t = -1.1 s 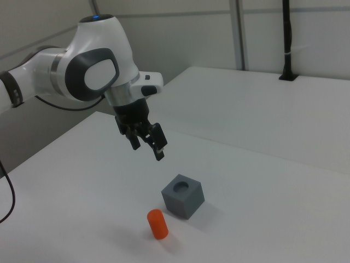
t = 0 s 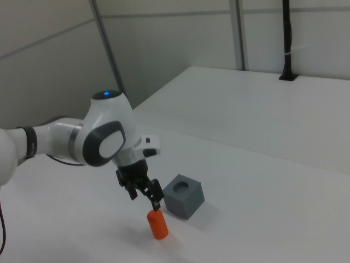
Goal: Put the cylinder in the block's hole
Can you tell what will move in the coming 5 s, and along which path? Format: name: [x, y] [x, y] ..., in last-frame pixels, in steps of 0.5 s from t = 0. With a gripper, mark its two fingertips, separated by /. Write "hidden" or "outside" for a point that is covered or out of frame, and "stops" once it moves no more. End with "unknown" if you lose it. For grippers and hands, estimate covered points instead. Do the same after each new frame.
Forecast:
orange cylinder: [157, 224] [159, 225] [160, 226] [163, 218] [167, 198] [171, 178] [174, 179] [177, 181] stops
gripper: [156, 208]/[136, 198] [167, 228]/[146, 218] [166, 232]/[150, 224] [164, 230]/[153, 225] [166, 204]/[155, 200] [173, 183]/[162, 179] [179, 184]/[168, 179] [180, 187]/[168, 181] [183, 177]/[162, 168] [165, 159]/[144, 150] [161, 155]/[140, 145]

